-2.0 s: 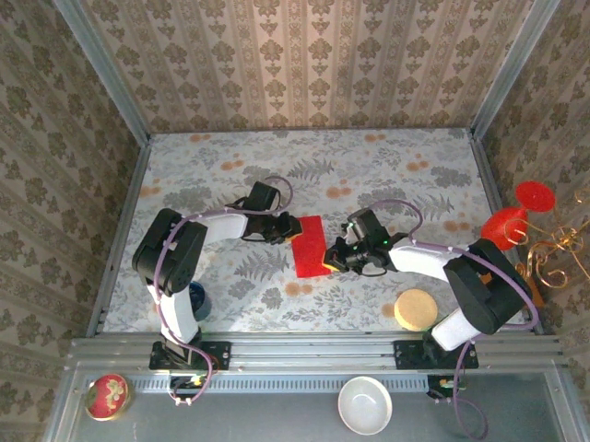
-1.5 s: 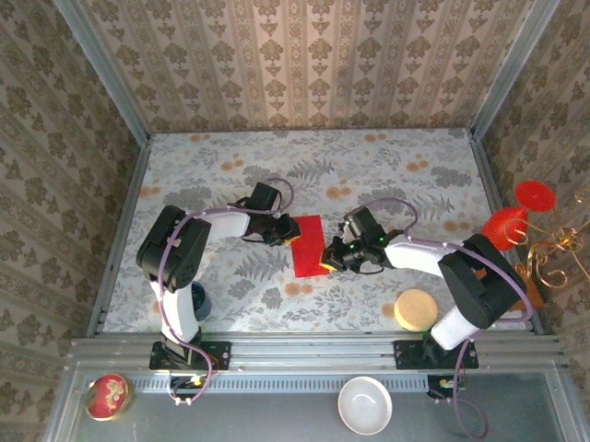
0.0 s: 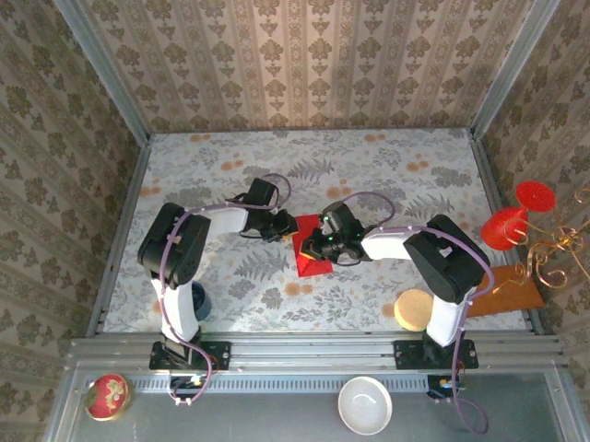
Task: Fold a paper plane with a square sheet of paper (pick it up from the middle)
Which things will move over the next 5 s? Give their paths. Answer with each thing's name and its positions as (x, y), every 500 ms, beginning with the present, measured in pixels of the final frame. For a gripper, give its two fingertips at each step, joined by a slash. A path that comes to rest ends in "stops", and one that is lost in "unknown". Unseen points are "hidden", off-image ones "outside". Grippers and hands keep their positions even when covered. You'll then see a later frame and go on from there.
robot's left gripper: (293, 234)/(297, 232) (294, 234)/(297, 232) (294, 234)/(298, 232) (294, 234)/(298, 232) (294, 234)/(298, 232) (294, 234)/(298, 232) (294, 234)/(298, 232) (295, 233)/(300, 230) (277, 217)/(285, 212) (292, 235)/(296, 234) (300, 247)/(300, 247)

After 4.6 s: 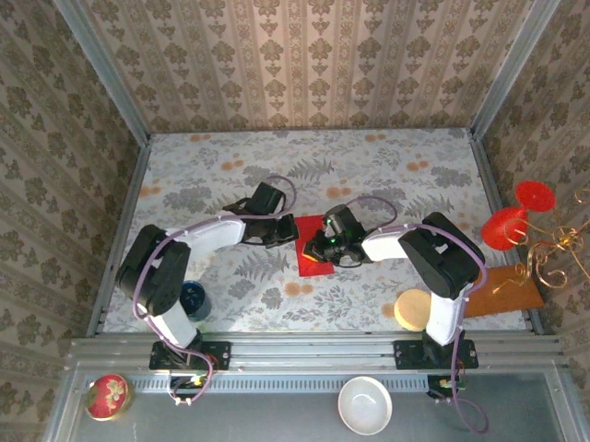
robot's left gripper: (295, 237)/(296, 237) (300, 248)/(300, 248) (297, 251)/(298, 251) (297, 250)/(297, 250) (297, 250)/(297, 250) (297, 246)/(297, 245) (308, 261)/(308, 261) (309, 264)/(309, 264) (305, 268)/(305, 268) stops

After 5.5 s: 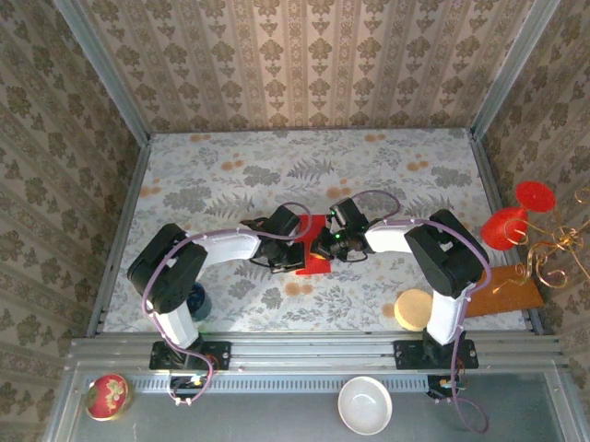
robot's right gripper: (313, 252)/(314, 252) (313, 252)/(314, 252) (313, 252)/(314, 252) (313, 252)/(314, 252) (313, 252)/(314, 252) (313, 252)/(313, 252) (313, 252)/(313, 252) (313, 251)/(314, 252) (305, 258)/(306, 259) stops

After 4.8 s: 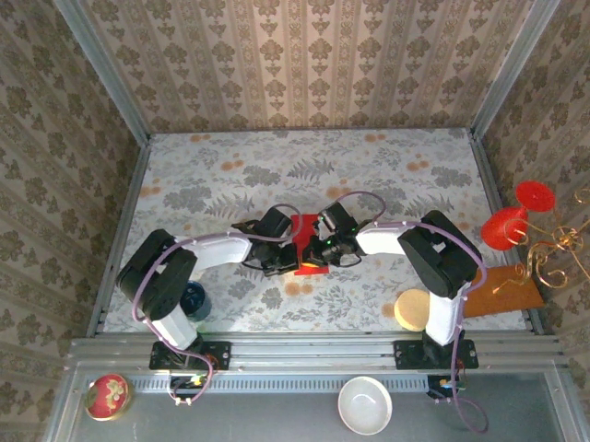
robot's left gripper: (295, 269)/(296, 269) (294, 271)/(294, 271) (295, 269)/(295, 269) (299, 262)/(299, 262) (298, 266)/(298, 266) (297, 266)/(297, 266) (297, 267)/(297, 267) (298, 266)/(299, 266) (298, 266)/(299, 266) (299, 267)/(299, 267) (306, 258)/(307, 258)
robot's right gripper: (304, 261)/(305, 261) (306, 258)/(307, 258) (314, 248)/(315, 248) (311, 251)/(311, 251) (317, 246)/(318, 246) (330, 232)/(331, 232) (308, 256)/(309, 256) (321, 246)/(322, 246) (332, 236)/(332, 236) (317, 250)/(317, 250) (316, 248)/(317, 249)

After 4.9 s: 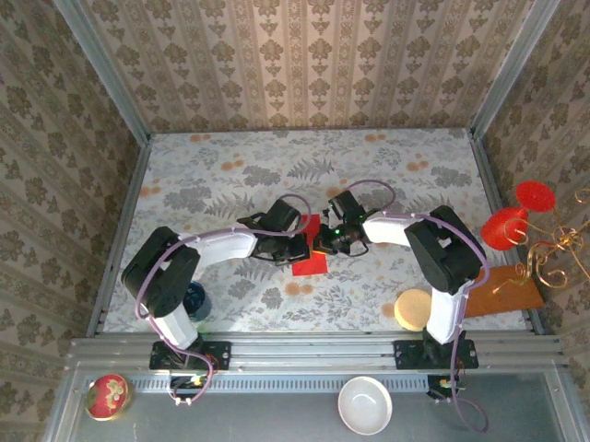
red folded paper: (307, 245) (307, 245) (307, 245) (307, 245) (306, 244) (306, 244) (305, 243) (304, 242) (301, 230) (299, 216) (295, 206)
robot's left gripper: (307, 257)/(307, 257) (302, 267)/(302, 267) (283, 258)/(284, 258) (299, 246)/(303, 244) (294, 247)/(299, 245) (295, 247)/(300, 245) (295, 247)/(300, 244) (283, 243)/(291, 237) (272, 233)/(287, 216) (288, 223)/(298, 213) (292, 218)/(295, 215)
robot's right gripper: (316, 248)/(317, 249) (316, 248)/(317, 249) (315, 245)/(317, 245) (323, 241)/(330, 244) (320, 246)/(327, 250) (314, 245)/(321, 249) (309, 242)/(313, 245) (309, 243)/(310, 244) (306, 207)/(306, 207) stops

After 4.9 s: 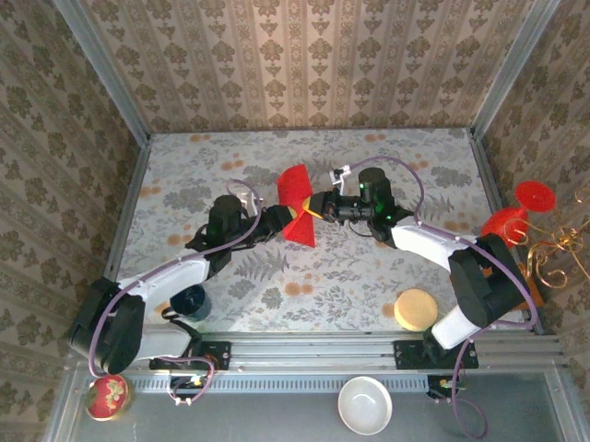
red folded paper: (297, 205) (289, 209) (274, 220) (281, 234) (284, 236) (284, 237) (287, 238) (296, 241) (302, 243) stops
robot's left gripper: (291, 218)/(296, 214) (289, 220)/(291, 218) (273, 219)/(276, 219) (278, 230)/(280, 231) (284, 240)/(304, 242) (236, 248)/(262, 235) (240, 256)/(266, 242) (269, 259)/(285, 251) (279, 265)/(289, 260) (284, 267)/(292, 263) (288, 254)/(295, 249)
robot's right gripper: (303, 203)/(304, 204) (315, 205)/(320, 209) (334, 211)/(341, 215) (363, 215)/(371, 220) (359, 219)/(368, 225) (296, 242)/(304, 244) (291, 247)/(298, 248) (308, 252)/(314, 253) stops

